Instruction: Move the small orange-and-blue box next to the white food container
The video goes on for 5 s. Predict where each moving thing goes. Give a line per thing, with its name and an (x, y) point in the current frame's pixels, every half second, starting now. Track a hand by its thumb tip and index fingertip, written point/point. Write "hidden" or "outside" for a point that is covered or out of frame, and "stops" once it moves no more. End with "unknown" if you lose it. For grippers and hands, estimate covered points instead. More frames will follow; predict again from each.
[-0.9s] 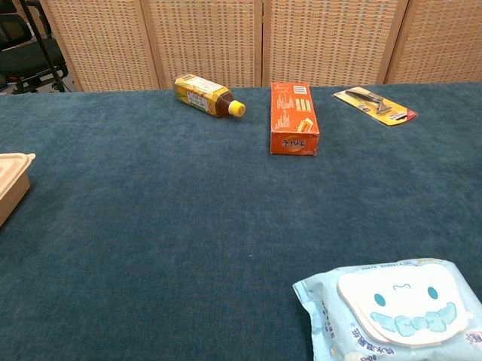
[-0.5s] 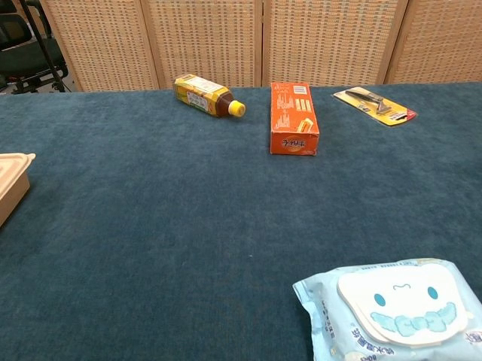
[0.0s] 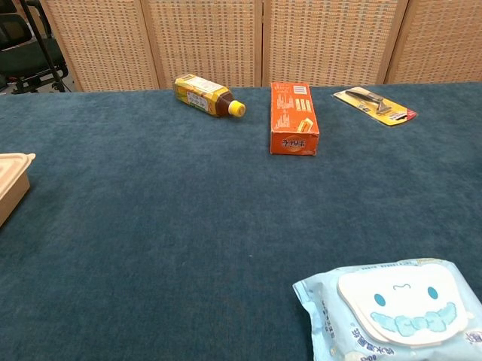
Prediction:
small orange-and-blue box: hidden hidden hidden (480, 156) (413, 127) (302, 138) (260, 191) (258, 200) stops
left robot hand: outside outside outside outside outside outside outside outside (146, 205)/(184, 107) (228, 225)/(254, 140) (270, 231)/(284, 168)
right robot hand: outside outside outside outside outside (293, 161)/(274, 103) (268, 112)/(241, 24) (413, 56)/(397, 0) outside outside outside

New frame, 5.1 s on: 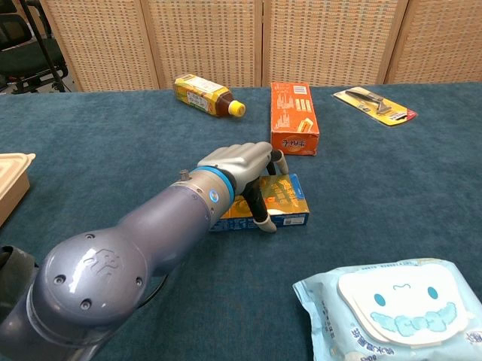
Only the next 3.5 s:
small orange-and-blue box: (255, 202) (218, 187) (119, 182) (54, 191) (64, 197) stops
left robot hand: (274, 230)/(286, 173) (237, 212)/(252, 155) (138, 205)/(163, 150) (70, 211)/(100, 159) (74, 207)/(109, 141) (74, 176)/(112, 76) (75, 165)/(117, 41) outside

